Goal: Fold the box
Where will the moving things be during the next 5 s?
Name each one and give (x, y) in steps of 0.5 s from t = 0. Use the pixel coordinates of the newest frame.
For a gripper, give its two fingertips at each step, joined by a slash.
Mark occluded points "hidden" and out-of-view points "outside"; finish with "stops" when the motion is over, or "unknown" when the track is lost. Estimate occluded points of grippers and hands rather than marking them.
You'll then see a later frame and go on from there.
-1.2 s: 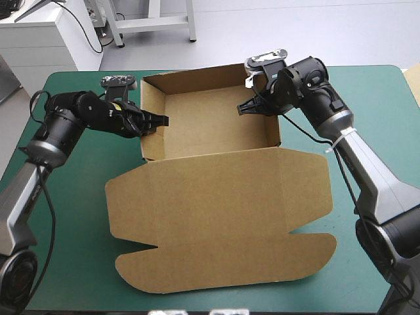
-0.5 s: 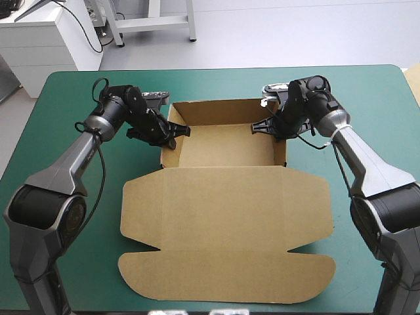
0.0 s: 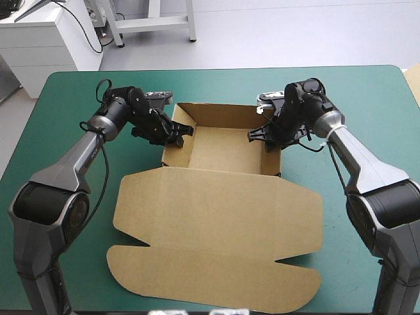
brown cardboard box: (219, 209) (221, 206) (221, 206) (221, 206) (222, 204) (301, 193) (364, 185) (371, 188) (377, 192) (382, 194) (382, 194)
left gripper: (173, 144)/(180, 145) (177, 133)/(186, 135) (163, 94)/(172, 93) (113, 105)/(121, 107) (85, 202)/(95, 200) (51, 239)/(84, 237) (24, 268)/(75, 266) stops
right gripper: (269, 148)/(276, 147) (263, 127)/(271, 125) (264, 118)/(272, 117) (268, 126)/(277, 124) (269, 148)/(276, 146) outside outside outside outside outside outside

